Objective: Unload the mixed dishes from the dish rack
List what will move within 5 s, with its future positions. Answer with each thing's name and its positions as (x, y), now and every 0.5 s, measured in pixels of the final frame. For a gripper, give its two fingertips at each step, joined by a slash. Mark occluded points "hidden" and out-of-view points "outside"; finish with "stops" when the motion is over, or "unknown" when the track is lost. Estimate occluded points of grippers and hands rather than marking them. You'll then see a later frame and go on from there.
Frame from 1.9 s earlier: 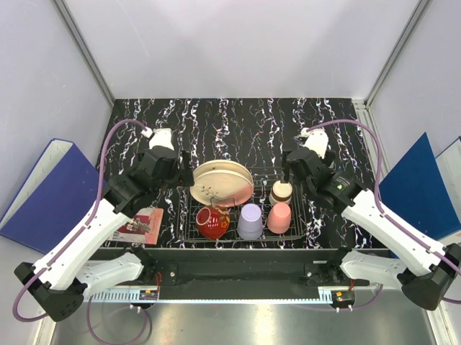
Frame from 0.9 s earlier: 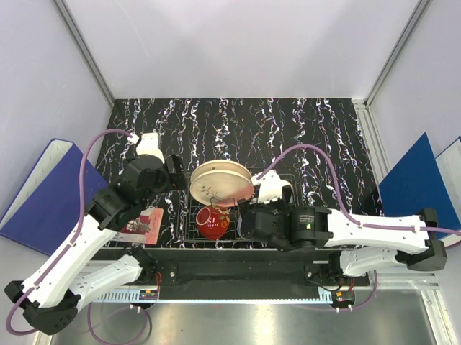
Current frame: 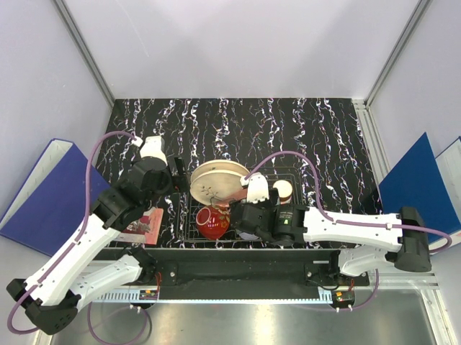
lavender cup: (250, 221) (250, 221) (244, 207) (260, 162) (243, 142) (224, 141) (194, 117) hidden (138, 134) (135, 140) (135, 134)
robot's left gripper: (160, 178)/(188, 176) (161, 179)/(188, 177) (159, 179)/(187, 177) (171, 161)/(192, 161) (209, 148)/(222, 154) (213, 145)/(224, 152) (203, 129)/(203, 129) (148, 109)/(149, 108) (144, 127)/(145, 126) (140, 136)/(142, 135) (134, 134)/(148, 124)
robot's right gripper: (240, 217)/(266, 209) (241, 218)/(259, 212) (241, 202)/(260, 195) (281, 157)/(299, 156) (255, 136)/(268, 136) (239, 138)/(248, 137) (240, 135)/(257, 137) (279, 149)/(306, 154) (281, 158)/(309, 160) (275, 162)/(303, 162) (272, 163)/(300, 163)

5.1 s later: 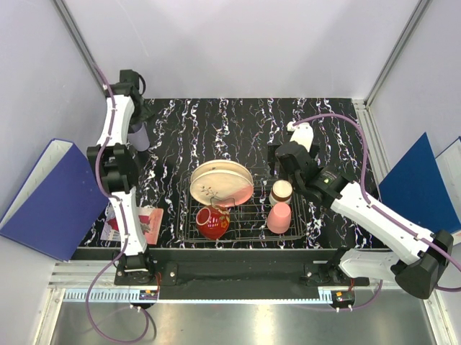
pink cup: (279, 218) (279, 218) (279, 218) (279, 218) (279, 218) (279, 218) (275, 212) (286, 171) (273, 107) (259, 95) (240, 102)
robot's left gripper: (133, 132)/(147, 122) (127, 119)/(142, 107) (162, 117)/(189, 106) (162, 143)/(190, 137) (162, 149)/(190, 144) (167, 152)/(195, 147) (167, 154)/(195, 149) (182, 152)/(207, 150) (194, 137)/(216, 139) (203, 101)/(215, 96) (222, 100)/(226, 96)
robot's right gripper: (272, 163)/(300, 163) (272, 163)/(299, 163) (274, 177)/(300, 177) (261, 211)/(288, 207) (270, 210)/(297, 209) (269, 215)/(292, 213) (272, 211)/(289, 210) (289, 169)/(304, 169) (282, 100)/(295, 105) (278, 83)/(280, 90) (250, 97)/(252, 101)

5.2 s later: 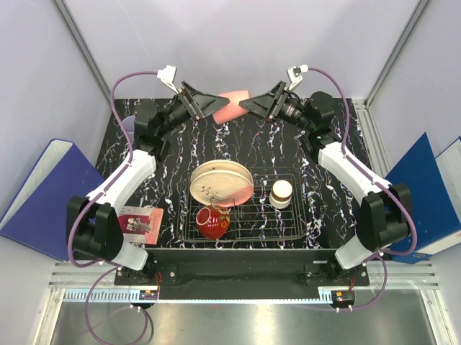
pink cup: (231, 106) (201, 102) (139, 95) (134, 123) (133, 126) (135, 129) (135, 129) hidden (135, 129) stops
cream cup with brown band: (281, 194) (281, 194) (281, 194) (281, 194) (281, 194) (281, 194) (281, 194) (281, 194) (281, 194) (281, 194) (277, 171)
robot's left gripper: (225, 102)/(228, 98) (215, 97)/(216, 96) (136, 91)/(138, 90) (132, 109)/(134, 108) (137, 118)/(138, 117) (129, 116)/(145, 105) (135, 92)/(157, 75) (179, 136)/(206, 131) (170, 140)/(197, 135) (174, 146)/(201, 142) (179, 144)/(205, 140)
robot's right gripper: (241, 104)/(243, 107) (242, 112)/(255, 118) (283, 128)/(306, 136) (288, 153)/(311, 159) (286, 156)/(309, 162) (285, 157)/(308, 162) (285, 157)/(309, 163) (273, 179)/(299, 178) (271, 190)/(295, 189) (272, 191)/(291, 190) (274, 165)/(294, 165)

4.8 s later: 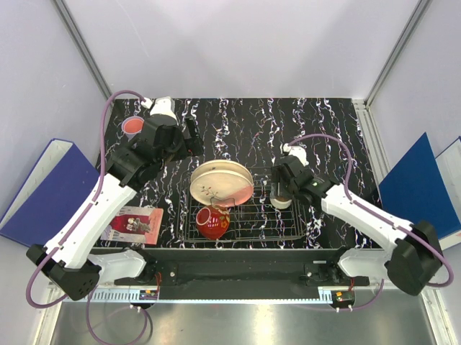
cream cup with brown band: (281, 194) (272, 147) (258, 134) (242, 128) (213, 131) (165, 128) (138, 141) (134, 156) (132, 159) (133, 162) (133, 164)
robot's left gripper: (174, 147)/(201, 142) (198, 145)/(221, 143) (216, 124)/(228, 124) (228, 124)/(237, 123) (233, 128)/(233, 128) (177, 104)/(179, 103) (139, 136)/(140, 135) (140, 151)/(142, 150) (135, 154)/(136, 154) (138, 158)/(139, 157) (130, 164)/(146, 154)
robot's right gripper: (274, 190)/(293, 190) (272, 143)/(290, 145) (261, 121)/(263, 127) (251, 125)/(252, 129) (236, 131)/(238, 135) (258, 137)/(272, 138) (273, 153)/(292, 156) (273, 161)/(293, 164) (271, 164)/(291, 166) stops

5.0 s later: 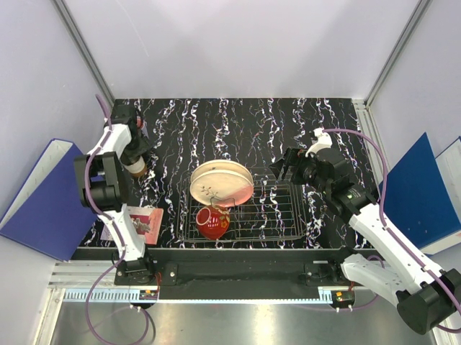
wire dish rack: (243, 205) (243, 205) (243, 205) (243, 205) (243, 205) (243, 205) (243, 205) (243, 205) (252, 201) (265, 196) (279, 190)
cream and pink floral plate: (222, 188) (222, 188) (222, 188) (222, 188) (222, 188) (222, 188) (222, 188) (222, 188) (232, 184) (248, 176) (265, 169)
cream plate: (222, 178) (222, 178) (222, 178) (222, 178) (222, 178) (222, 178) (222, 178) (222, 178) (232, 174) (249, 166) (265, 158)
red bowl: (212, 222) (212, 222) (212, 222) (212, 222) (212, 222) (212, 222) (212, 222) (212, 222) (221, 217) (236, 208) (250, 199)
robot's left gripper: (131, 164)/(146, 154) (116, 148)/(136, 131) (162, 151)/(188, 143) (179, 179)/(206, 178) (174, 181)/(200, 178) (163, 190)/(190, 184) (161, 201)/(185, 195) (177, 201)/(182, 200) (181, 201)/(181, 201) (197, 190)/(197, 190) (223, 177)/(223, 177)
robot's right gripper: (270, 166)/(290, 167) (270, 166)/(290, 167) (276, 172)/(297, 173) (274, 190)/(291, 190) (266, 200)/(282, 201) (289, 191)/(312, 194) (294, 196)/(315, 200) (293, 197)/(302, 198) (299, 196)/(302, 197) (313, 192)/(315, 193) (337, 191)/(340, 193)

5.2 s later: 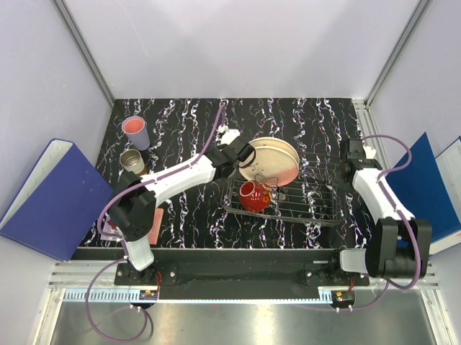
wire dish rack: (284, 187) (293, 185) (301, 185) (314, 191) stops
cream and pink floral plate: (269, 166) (276, 166) (284, 167) (291, 174) stops
cream plate: (269, 155) (276, 155) (284, 156) (291, 164) stops
red bowl: (255, 196) (264, 196) (272, 197) (284, 207) stops
robot's left gripper: (229, 174)/(229, 174) (237, 174)/(237, 174) (243, 174)/(243, 174) (252, 189)/(269, 191) (237, 179)/(262, 179) (220, 167)/(246, 166) (202, 183)/(228, 184) (206, 189)/(231, 190) (220, 196)/(244, 197) (228, 193)/(251, 195) (229, 186)/(253, 187)
robot's right gripper: (341, 187)/(344, 189) (348, 181)/(352, 184) (351, 179)/(360, 184) (350, 160)/(365, 175) (352, 154)/(367, 171) (318, 120)/(340, 129) (292, 163)/(314, 168) (292, 192)/(311, 198) (290, 199)/(309, 208) stops

